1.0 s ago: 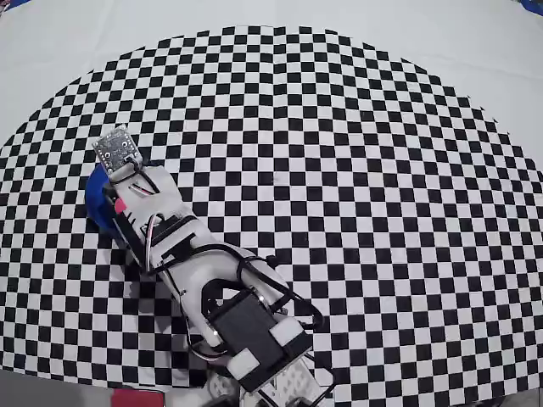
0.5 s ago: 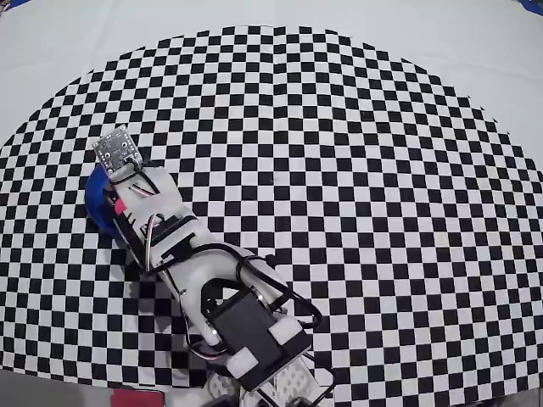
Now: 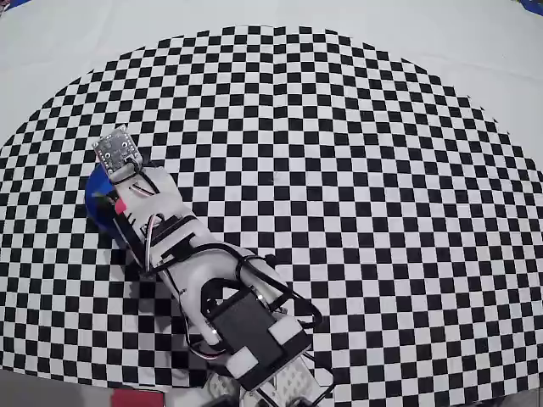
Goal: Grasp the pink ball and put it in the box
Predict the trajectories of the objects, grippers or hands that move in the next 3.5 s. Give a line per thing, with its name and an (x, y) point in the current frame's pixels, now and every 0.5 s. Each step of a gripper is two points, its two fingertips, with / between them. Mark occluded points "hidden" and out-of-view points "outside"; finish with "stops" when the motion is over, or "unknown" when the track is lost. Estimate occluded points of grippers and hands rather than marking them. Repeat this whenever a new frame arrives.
gripper: (121, 148)/(97, 165) (118, 125)/(90, 140) (197, 54)/(197, 54) (266, 131)/(266, 130) (263, 166)/(263, 165) (263, 182)/(263, 181) stops

